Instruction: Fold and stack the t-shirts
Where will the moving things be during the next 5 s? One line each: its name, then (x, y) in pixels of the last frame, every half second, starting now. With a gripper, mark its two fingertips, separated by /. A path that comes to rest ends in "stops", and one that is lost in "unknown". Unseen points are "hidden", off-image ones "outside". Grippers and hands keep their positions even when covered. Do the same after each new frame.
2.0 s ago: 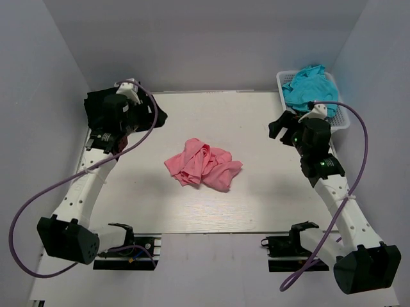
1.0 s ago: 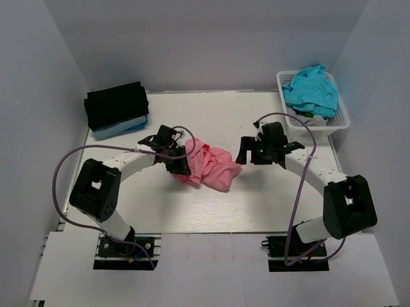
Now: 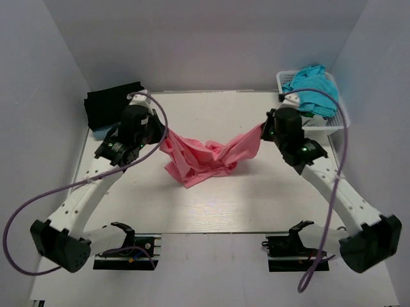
pink t-shirt: (209, 155) (220, 132) (229, 149) (227, 170) (226, 176) (226, 177) (226, 177) (226, 175) (226, 175) (225, 170) (223, 168)
robot's left gripper: (167, 129)/(167, 129) (111, 101)/(111, 101) (83, 102)/(83, 102) (154, 107)/(154, 107) (145, 134)/(164, 128) (140, 189)/(158, 179) (159, 187)/(159, 187) (155, 152)/(155, 152) (167, 146)/(167, 146) (169, 132)/(169, 132) (160, 125)/(160, 125)
robot's right gripper: (263, 126)/(263, 126) (327, 92)/(327, 92) (384, 67)/(384, 67) (276, 76)/(276, 76) (244, 109)/(262, 108) (238, 150)/(257, 150) (241, 168)/(259, 169) (244, 176)/(262, 177) (243, 175)/(261, 176) (242, 173)/(260, 173) (255, 190)/(275, 194)

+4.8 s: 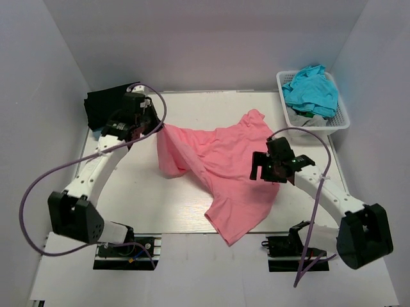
pink t-shirt: (224, 168) (223, 167) (219, 161) (216, 144) (219, 150) (213, 168) (217, 167) (221, 160) (221, 160) (220, 165) (219, 166)
robot's left gripper: (162, 125)/(162, 125) (161, 131)/(161, 131) (159, 133)/(159, 133) (129, 101)/(129, 101) (94, 93)/(94, 93) (145, 107)/(145, 107) (137, 121)/(154, 113) (153, 143)/(171, 135) (159, 187)/(176, 177) (145, 186)/(163, 175) (158, 163)/(176, 154)
robot's right gripper: (251, 177)/(270, 179) (253, 203)/(271, 208) (265, 177)/(265, 177) (310, 127)/(310, 127) (341, 109)/(341, 109) (286, 110)/(286, 110) (249, 106)/(265, 109) (252, 145)/(271, 150) (250, 190)/(268, 197) (242, 197)/(260, 204) (248, 161)/(265, 168)

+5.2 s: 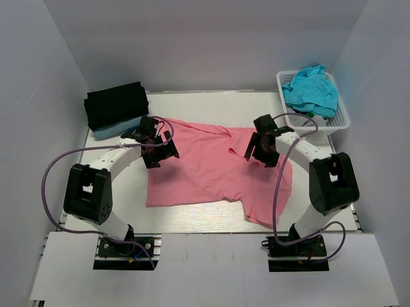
pink t-shirt: (219, 166) (219, 166) (220, 166) (221, 163) (222, 162) (221, 162) (220, 153) (218, 149) stops
robot's left gripper: (160, 165)/(178, 157) (160, 168)/(177, 160) (159, 171)/(177, 164) (157, 174)/(175, 167) (155, 164)/(173, 157) (163, 134)/(180, 129) (163, 121)/(180, 116) (156, 118)/(173, 112) (146, 142)/(165, 134) (145, 195)/(157, 187) (157, 186)/(157, 186)
robot's right gripper: (249, 159)/(265, 166) (254, 159)/(259, 161) (254, 144)/(254, 144) (259, 85)/(268, 96) (243, 99)/(260, 106) (255, 146)/(273, 152) (249, 129)/(266, 135) (245, 119)/(262, 123) (246, 135)/(265, 141) (255, 192)/(273, 200) (260, 198)/(266, 201)

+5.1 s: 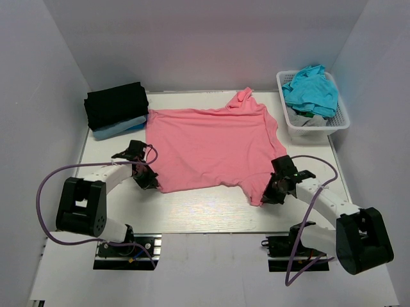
pink t-shirt: (218, 149) (216, 156) (215, 152) (215, 142) (216, 140) (217, 140) (217, 141) (208, 155) (206, 159) (207, 162) (213, 173)
robot's left gripper: (156, 186)/(156, 186) (147, 196)/(147, 196) (151, 173)/(151, 173) (146, 153)/(146, 153) (139, 139)/(154, 127) (147, 153)/(163, 141) (150, 167)/(167, 157) (140, 201)/(158, 189) (141, 180)/(159, 168) stops
robot's right gripper: (263, 200)/(263, 200) (265, 211)/(265, 211) (260, 175)/(260, 175) (264, 137)/(264, 137) (259, 118)/(272, 122) (259, 144)/(277, 148) (260, 162)/(277, 167) (263, 192)/(281, 201) (246, 155)/(264, 160) (254, 168)/(268, 179) (259, 185)/(275, 197)

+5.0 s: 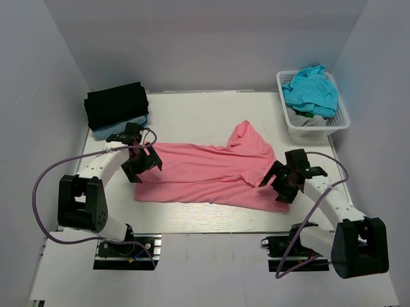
robot's left gripper: (142, 181)/(160, 170) (143, 182)/(161, 171) (145, 179)/(162, 168) (147, 162)/(162, 150) (137, 153)/(153, 141) (135, 144)/(151, 133) (139, 143)/(150, 136) (142, 143)/(147, 140) (146, 144)/(146, 144) (141, 141)/(141, 141) (138, 148)/(138, 148)
robot's right gripper: (260, 186)/(276, 198) (250, 174)/(266, 183) (243, 170)/(259, 178) (237, 147)/(252, 156) (244, 134)/(262, 141) (240, 118)/(255, 121) (245, 122)/(250, 123) (248, 123)/(248, 123) (249, 123)/(249, 123) (254, 110)/(254, 110) (268, 134)/(268, 134)

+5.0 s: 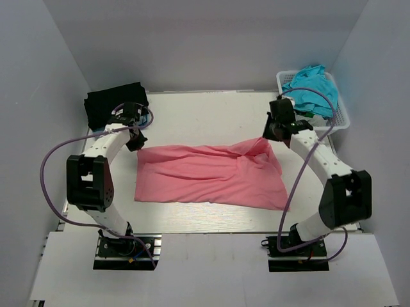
pink t-shirt: (213, 175) (213, 176) (213, 180) (213, 182) (213, 183) (210, 177) (203, 166) (201, 164) (201, 164) (209, 162) (226, 157)
robot's left gripper: (138, 148)/(138, 148) (134, 148)/(134, 148) (133, 159)/(133, 159) (123, 183)/(140, 171) (142, 163)/(158, 150) (150, 192)/(167, 181) (177, 202)/(196, 192) (160, 182)/(181, 174) (148, 193)/(169, 183) (153, 191)/(174, 182) (173, 196)/(192, 191)
robot's right gripper: (268, 134)/(268, 134) (278, 136)/(278, 136) (280, 161)/(280, 161) (272, 189)/(287, 202) (255, 163)/(271, 173) (251, 167)/(268, 177) (213, 119)/(228, 119) (201, 119)/(219, 120) (199, 164)/(217, 165) (215, 160)/(233, 164) (228, 154)/(246, 156)

